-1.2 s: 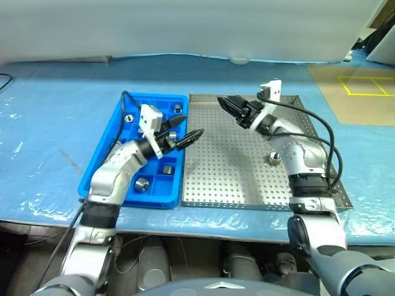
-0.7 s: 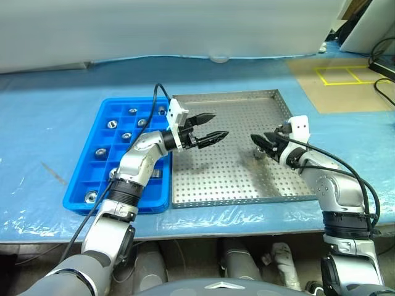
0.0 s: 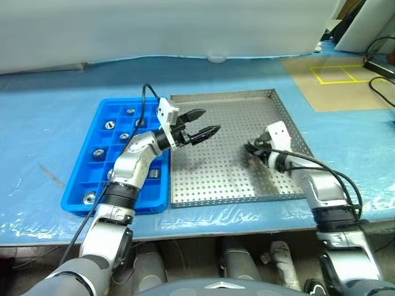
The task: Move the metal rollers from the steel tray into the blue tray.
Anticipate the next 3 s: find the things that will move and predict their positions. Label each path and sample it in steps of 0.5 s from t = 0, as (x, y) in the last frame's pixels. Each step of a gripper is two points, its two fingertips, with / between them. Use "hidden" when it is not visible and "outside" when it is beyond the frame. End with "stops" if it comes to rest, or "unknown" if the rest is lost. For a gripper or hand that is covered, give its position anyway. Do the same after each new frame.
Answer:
metal roller: (255, 151) (205, 112) (176, 132) (168, 141) (164, 147) hidden hidden
left gripper: (206, 110)/(220, 126) (163, 123)/(181, 136) (144, 136)/(165, 149) (152, 133)/(173, 147) (168, 126)/(186, 141) (181, 122)/(198, 137) (189, 117)/(205, 132)
right gripper: (244, 146)/(256, 142) (191, 113)/(202, 107) (166, 136)/(174, 128) (172, 134)/(182, 124) (185, 126)/(197, 113) (210, 123)/(225, 112) (230, 121)/(248, 112)

